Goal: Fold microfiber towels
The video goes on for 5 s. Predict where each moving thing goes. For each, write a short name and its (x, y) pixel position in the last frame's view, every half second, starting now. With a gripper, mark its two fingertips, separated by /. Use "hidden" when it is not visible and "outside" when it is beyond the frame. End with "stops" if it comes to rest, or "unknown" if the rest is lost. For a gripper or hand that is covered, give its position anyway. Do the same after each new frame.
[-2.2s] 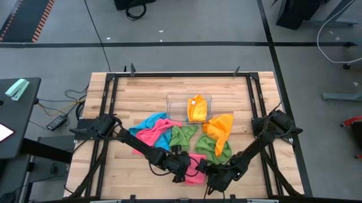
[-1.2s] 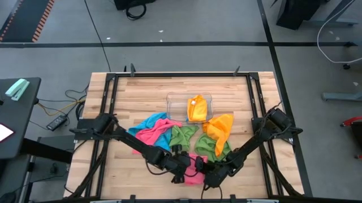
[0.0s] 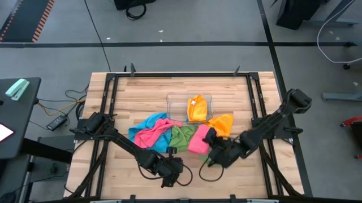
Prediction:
folded pink towel: (201, 140) (199, 125) (195, 117) (192, 105) (194, 99) (196, 103) (189, 109) (191, 108) (191, 108) (197, 107) (199, 107)
robot's left gripper: (179, 165)/(179, 168) (184, 149)/(184, 152) (184, 140)/(184, 143) (179, 137)/(179, 138) (180, 145)/(180, 146) (179, 146)/(178, 147) (178, 146)/(178, 146) (178, 146)/(177, 146) (175, 144)/(175, 145) stops
robot's right gripper: (203, 140)/(203, 139) (202, 126)/(202, 125) (199, 116)/(199, 114) (191, 102)/(191, 100) (194, 98)/(195, 98) (195, 101)/(196, 101) (188, 107)/(189, 107) (191, 106)/(191, 106) (190, 105)/(192, 105) (197, 105)/(199, 105) (199, 106)/(202, 106)

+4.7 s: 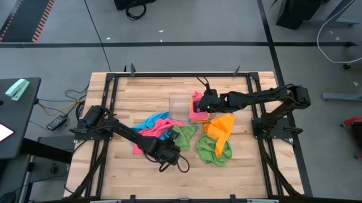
robot's right gripper: (199, 106)/(201, 106) (198, 106)/(203, 106) (203, 101)/(209, 100) (206, 97)/(212, 95) (198, 105)/(202, 101) (200, 108)/(205, 105) (201, 103)/(206, 99) (200, 102)/(205, 98) (198, 99)/(203, 96) (197, 108)/(202, 104) (198, 116)/(202, 112)

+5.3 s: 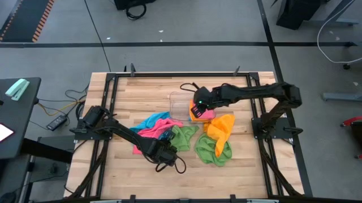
robot's left gripper: (168, 142)/(168, 143) (171, 142)/(170, 143) (176, 135)/(175, 136) (168, 132)/(168, 133) (164, 132)/(164, 133) (162, 134)/(162, 136) (159, 134)/(159, 136) (155, 133)/(155, 137) (143, 132)/(144, 135) (143, 127)/(143, 130) (147, 128)/(148, 130)
robot's right gripper: (198, 107)/(203, 103) (197, 113)/(201, 107) (198, 113)/(199, 109) (202, 115)/(203, 112) (203, 120)/(203, 118) (203, 121)/(203, 119) (203, 125)/(203, 124) (199, 130)/(199, 129) (200, 134)/(200, 132) stops

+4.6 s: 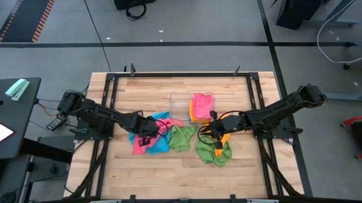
crumpled pink towel: (153, 134) (152, 133) (152, 133) (152, 128) (155, 120) (158, 118) (163, 127) (168, 137) (171, 143) stops
robot's left gripper: (145, 127)/(145, 130) (148, 128)/(148, 129) (144, 121)/(144, 122) (142, 110)/(142, 111) (149, 98)/(149, 98) (152, 101)/(152, 102) (161, 124)/(161, 124) (170, 132)/(170, 132) (174, 134)/(174, 134) (174, 141)/(174, 142) (177, 149)/(177, 150)
robot's right gripper: (200, 134)/(200, 132) (200, 134)/(200, 132) (200, 134)/(200, 132) (199, 134)/(199, 132) (199, 133)/(199, 131) (199, 133)/(199, 131) (194, 136)/(194, 134) (187, 143)/(187, 138) (188, 151)/(186, 144) (182, 147)/(181, 141) (184, 152)/(182, 144)

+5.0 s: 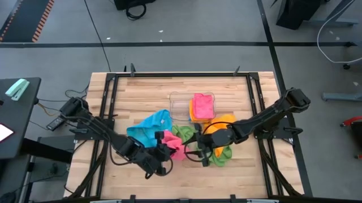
robot's left gripper: (177, 149)/(177, 150) (177, 154)/(177, 155) (176, 143)/(176, 144) (174, 142)/(175, 143) (173, 149)/(173, 150) (163, 142)/(164, 148) (162, 137)/(164, 144) (163, 144)/(163, 145) (168, 147)/(168, 147) (176, 147)/(176, 148) (177, 143)/(177, 144)
robot's right gripper: (184, 152)/(182, 144) (181, 154)/(180, 145) (184, 167)/(182, 158) (182, 167)/(179, 158) (183, 160)/(182, 152) (184, 156)/(184, 148) (185, 158)/(184, 150) (187, 158)/(186, 150) (186, 159)/(184, 150) (184, 159)/(181, 150) (190, 172)/(185, 163)

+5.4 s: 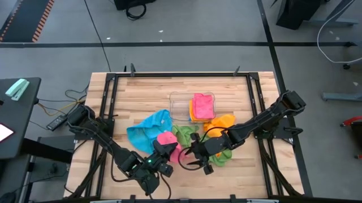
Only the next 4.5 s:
crumpled pink towel: (172, 148) (171, 147) (172, 147) (173, 148) (174, 150) (177, 154) (180, 155) stops
robot's left gripper: (178, 142)/(178, 143) (178, 143)/(178, 143) (178, 144)/(179, 144) (178, 144)/(178, 144) (176, 154)/(176, 156) (171, 162)/(171, 166) (170, 161)/(169, 169) (171, 163)/(169, 172) (171, 165)/(169, 170) (172, 170)/(172, 170)
robot's right gripper: (187, 164)/(184, 155) (186, 160)/(184, 151) (187, 159)/(185, 151) (188, 155)/(187, 153) (195, 153)/(195, 153) (204, 152)/(204, 152) (209, 150)/(209, 150) (207, 150)/(207, 150) stops

